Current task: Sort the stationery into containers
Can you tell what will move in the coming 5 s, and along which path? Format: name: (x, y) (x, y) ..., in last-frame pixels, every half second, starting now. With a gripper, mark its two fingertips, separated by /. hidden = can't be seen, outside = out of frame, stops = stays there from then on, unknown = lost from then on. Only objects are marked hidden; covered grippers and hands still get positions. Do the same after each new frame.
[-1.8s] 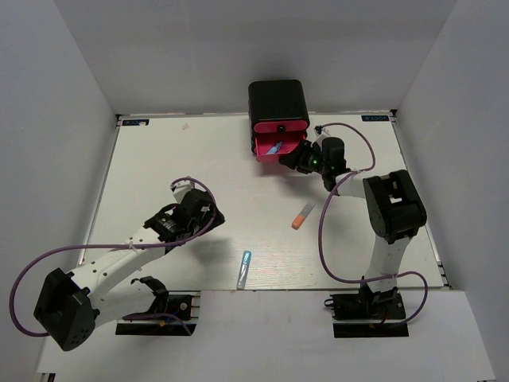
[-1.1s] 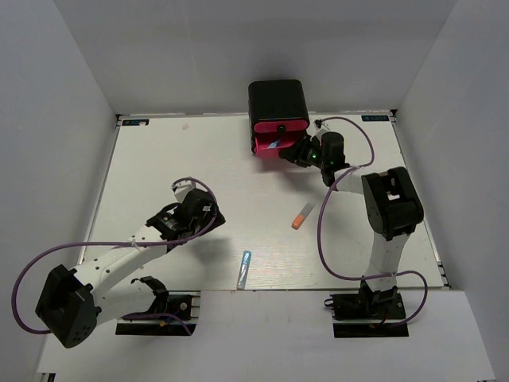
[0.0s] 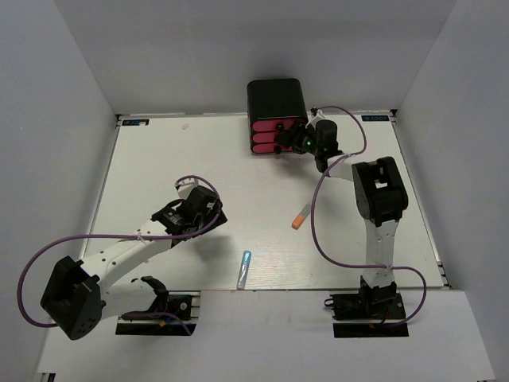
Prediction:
pink bottom drawer: (277, 132) (277, 132) (277, 132) (277, 132) (277, 132) (277, 132) (277, 138) (279, 150) (279, 154) stops
robot's left gripper: (206, 225)/(224, 217) (207, 225)/(224, 217) (208, 226)/(226, 218) (210, 225)/(228, 216) (211, 226)/(229, 218) (211, 226)/(229, 218) (211, 226)/(229, 218) (212, 223)/(230, 215) (221, 227)/(229, 224) (233, 242)/(250, 240) (237, 260)/(256, 260)
robot's right gripper: (275, 139)/(284, 142) (283, 152)/(290, 155) (283, 155)/(287, 158) (279, 149)/(285, 153) (273, 150)/(280, 155) (274, 150)/(278, 154) (275, 154)/(280, 157) (276, 169)/(287, 175) (279, 181)/(283, 180) (302, 212)/(299, 200) (303, 212)/(300, 200)

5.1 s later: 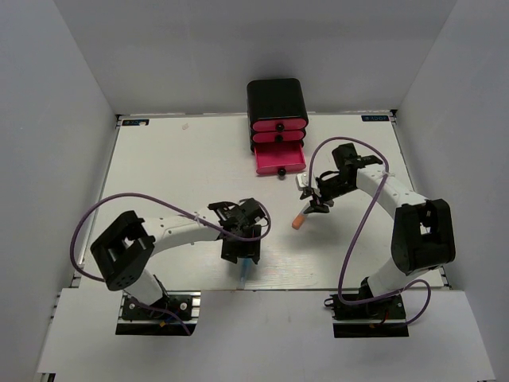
blue-capped highlighter: (244, 270) (251, 258) (271, 195) hidden hidden hidden (279, 159) stops
orange-capped highlighter: (303, 215) (303, 215) (303, 215) (303, 215) (303, 215) (303, 215) (303, 215) (304, 216) (299, 193) (286, 141) (277, 150)
robot's left gripper: (238, 262)/(257, 262) (246, 265)/(253, 265) (269, 188)/(275, 189) (276, 136)/(281, 140) (277, 144)/(281, 148) (274, 138)/(284, 147) (249, 138)/(270, 144) (207, 206)/(232, 201) (211, 210)/(235, 203) (216, 213)/(239, 206) (219, 213)/(241, 207)
robot's right gripper: (303, 212)/(300, 199) (304, 211)/(301, 198) (313, 201)/(313, 199) (316, 206)/(316, 206) (315, 207)/(316, 200) (315, 208)/(316, 197) (316, 212)/(309, 194) (310, 217)/(301, 206) (305, 212)/(302, 207) (292, 146)/(292, 140) (287, 151)/(287, 137)

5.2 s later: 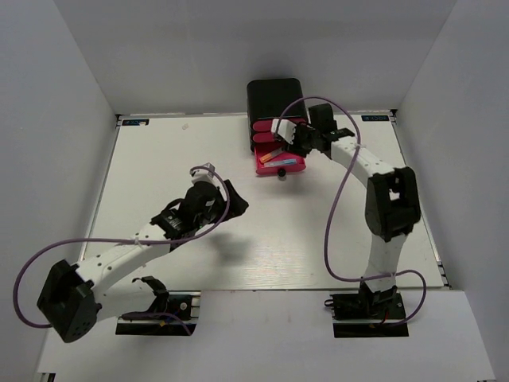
pink bottom drawer: (279, 154) (279, 154) (279, 154) (279, 154) (278, 149) (278, 142) (278, 136) stops
robot's left gripper: (228, 210)/(247, 204) (265, 198)/(276, 193) (279, 183)/(291, 177) (276, 177)/(284, 172) (278, 172)/(285, 168) (277, 163)/(282, 159) (277, 157)/(282, 153) (277, 153)/(282, 148) (269, 163)/(276, 153) (267, 168)/(271, 163) (268, 161)/(273, 155)
robot's right gripper: (289, 149)/(292, 138) (305, 157)/(315, 147) (320, 165)/(332, 157) (326, 169)/(337, 162) (326, 175)/(338, 168) (326, 178)/(338, 171) (328, 180)/(340, 173) (329, 180)/(341, 173) (328, 180)/(340, 174) (328, 187)/(340, 179) (329, 187)/(342, 180)

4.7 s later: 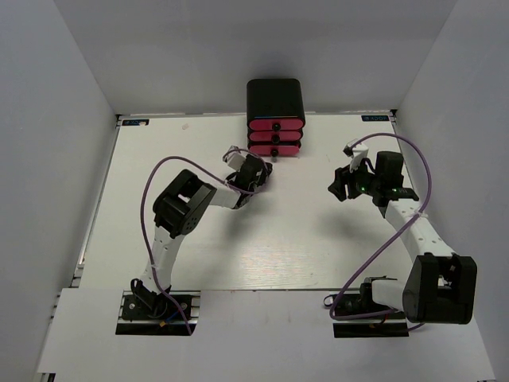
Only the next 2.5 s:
robot's left gripper: (265, 169)/(269, 164) (269, 159)/(274, 153) (269, 161)/(274, 156) (270, 160)/(276, 153) (250, 189)/(266, 179) unknown

